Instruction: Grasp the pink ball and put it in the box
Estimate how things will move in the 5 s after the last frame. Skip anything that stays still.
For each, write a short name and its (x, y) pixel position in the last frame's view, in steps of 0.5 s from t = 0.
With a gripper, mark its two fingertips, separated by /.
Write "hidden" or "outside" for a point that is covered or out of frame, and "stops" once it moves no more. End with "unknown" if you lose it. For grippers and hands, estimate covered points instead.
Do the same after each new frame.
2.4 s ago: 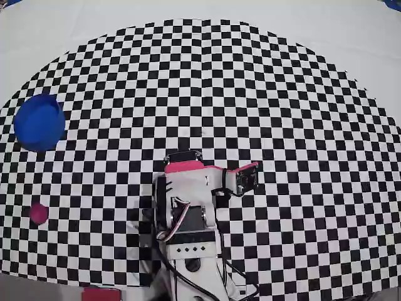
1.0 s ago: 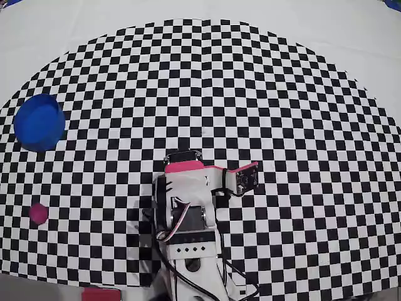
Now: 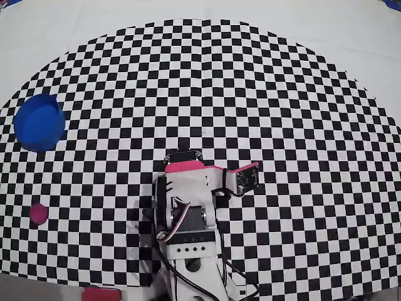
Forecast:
gripper: (189, 134)/(189, 134) (189, 134)/(189, 134) (189, 134)/(189, 134) (189, 132)/(188, 132) (188, 105)/(182, 96) (192, 90)/(167, 87) (195, 77)/(169, 80) (194, 77)/(168, 80) (179, 76)/(153, 81) (148, 82)/(123, 92) (111, 95)/(88, 109)

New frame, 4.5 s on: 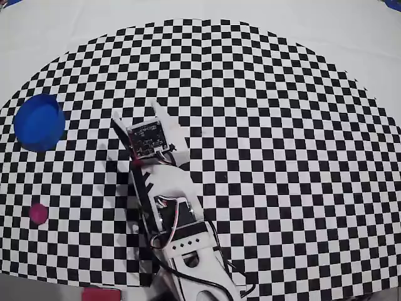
gripper: (148, 82)/(123, 92) (111, 95)/(88, 109) (81, 112)/(61, 130) (54, 133)/(38, 155) (37, 154)/(25, 177) (28, 170)/(19, 195) (29, 177)/(20, 201) (30, 186)/(24, 209) (27, 186)/(21, 208) (25, 186)/(19, 208) (29, 183)/(23, 205)

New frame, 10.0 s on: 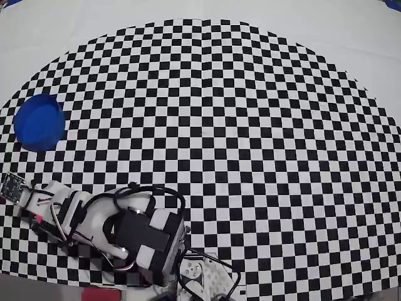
gripper: (27, 190)/(22, 210) (27, 190)/(22, 209) (27, 190)/(22, 210) (26, 190)/(22, 209) (26, 191)/(21, 210) (27, 191)/(22, 210) (27, 191)/(22, 209) (27, 191)/(25, 201) (28, 191)/(25, 202) (20, 185)/(17, 195) (17, 182)/(15, 193)

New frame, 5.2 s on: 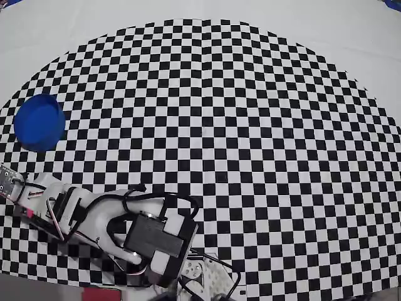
pink ball: hidden hidden hidden hidden hidden hidden hidden (34, 134) (34, 129) (34, 126) (34, 124)
gripper: (16, 181)/(13, 192) (13, 175)/(10, 186) (18, 161)/(14, 172) (24, 143)/(19, 154) (25, 125)/(19, 135) (28, 112)/(21, 122) (29, 105)/(22, 114) (34, 95)/(27, 105) (35, 92)/(28, 101) (34, 90)/(27, 99) (33, 89)/(26, 98)

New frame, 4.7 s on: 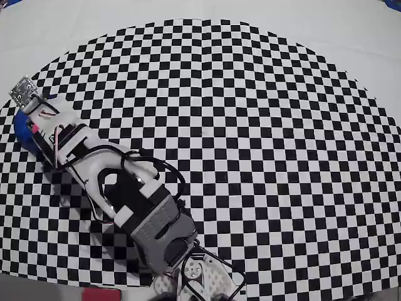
gripper: (33, 89)/(26, 99) (33, 89)/(26, 98) (33, 88)/(26, 96) (32, 83)/(25, 91) (33, 84)/(26, 92) (33, 85)/(26, 93) (34, 86)/(27, 94) (33, 85)/(27, 94) (33, 85)/(24, 97) (34, 86)/(20, 101) (54, 40)/(43, 43)

